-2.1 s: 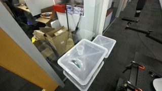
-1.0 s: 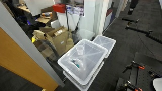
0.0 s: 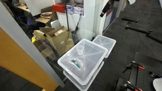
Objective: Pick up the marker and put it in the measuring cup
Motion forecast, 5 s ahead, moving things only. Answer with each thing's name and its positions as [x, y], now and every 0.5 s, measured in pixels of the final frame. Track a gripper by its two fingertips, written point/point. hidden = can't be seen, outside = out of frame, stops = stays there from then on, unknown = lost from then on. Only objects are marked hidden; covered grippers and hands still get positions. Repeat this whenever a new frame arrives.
gripper: [105, 12]/[101, 16] [95, 17]/[92, 21] [90, 23]/[87, 26] [84, 28]/[81, 31] [83, 31]/[80, 34] [83, 32]/[79, 35] [81, 40]/[78, 43] [78, 46]/[75, 50] [76, 49]/[72, 53] [77, 53]/[73, 57] [77, 55]/[73, 59]

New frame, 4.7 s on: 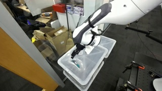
gripper: [77, 54]/[73, 58] [78, 55]/[73, 60] [78, 56]/[73, 61] [77, 55]/[72, 60] [79, 56]/[74, 61] [79, 58]/[74, 62] [78, 59]/[73, 63] [77, 60]/[72, 64] [77, 60]/[72, 65] [75, 62]/[72, 65] [74, 63]/[73, 63]

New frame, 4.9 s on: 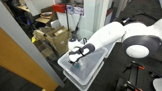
gripper: [74, 63]/[73, 64] [74, 60]/[73, 61] [72, 57]/[71, 58] [71, 54]/[70, 55] [71, 52]/[70, 53] [71, 51]/[70, 52] [71, 49]/[70, 50] [71, 47]/[70, 48] [72, 45]/[71, 46] [74, 43]/[73, 44] [76, 41]/[75, 41]

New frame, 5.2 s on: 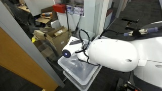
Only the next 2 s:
gripper: [76, 40]/[75, 41] [77, 40]/[76, 41] [78, 41]/[77, 41] [79, 41]/[77, 42] [80, 41]/[76, 42]

